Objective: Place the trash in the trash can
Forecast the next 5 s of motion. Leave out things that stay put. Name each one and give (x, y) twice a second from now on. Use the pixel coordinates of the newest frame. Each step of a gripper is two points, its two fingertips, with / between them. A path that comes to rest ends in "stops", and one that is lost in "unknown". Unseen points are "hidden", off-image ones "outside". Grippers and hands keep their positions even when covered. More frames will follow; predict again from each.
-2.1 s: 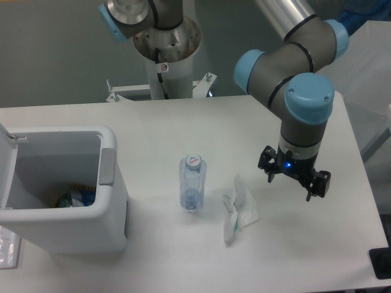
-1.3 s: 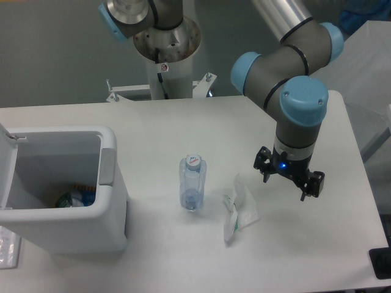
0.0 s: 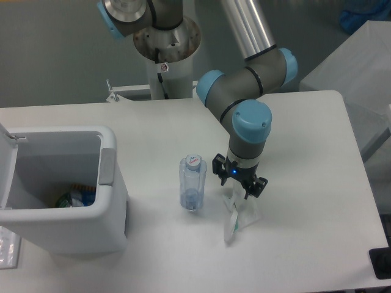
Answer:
crumpled white plastic wrapper: (240, 209) (229, 212) (231, 226) (225, 239) (189, 223) (133, 201) (76, 179) (69, 192) (75, 187) stops
gripper: (243, 196)/(228, 187) (241, 194)/(241, 194) (246, 205)/(246, 205) (241, 218)/(241, 218) (209, 200)/(209, 200) (144, 162)/(144, 162) (87, 144)/(87, 144) (103, 153)/(62, 124) (152, 171)/(107, 147) (224, 181)/(180, 174) (241, 170)/(199, 162)

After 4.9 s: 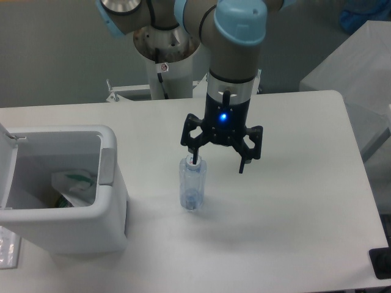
clear plastic bottle: (192, 183) (192, 183) (192, 183) (190, 179) (190, 179) (183, 181) (162, 177) (122, 165) (83, 146) (70, 148) (70, 162)
gripper: (238, 171)/(195, 163) (214, 171)/(178, 159) (204, 169)/(185, 162) (193, 161)/(193, 161) (202, 150)/(202, 150) (211, 145)/(211, 145) (189, 129)/(189, 129) (166, 116)/(166, 116) (111, 91)/(111, 91) (96, 94)/(96, 94) (91, 126)/(77, 117)

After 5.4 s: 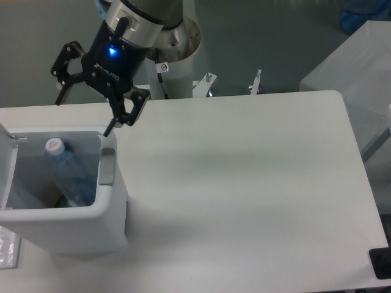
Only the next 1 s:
clear plastic bottle: (70, 173) (84, 175) (90, 176)
gripper: (106, 134)/(62, 104) (194, 136)/(151, 117) (249, 122)/(215, 106)

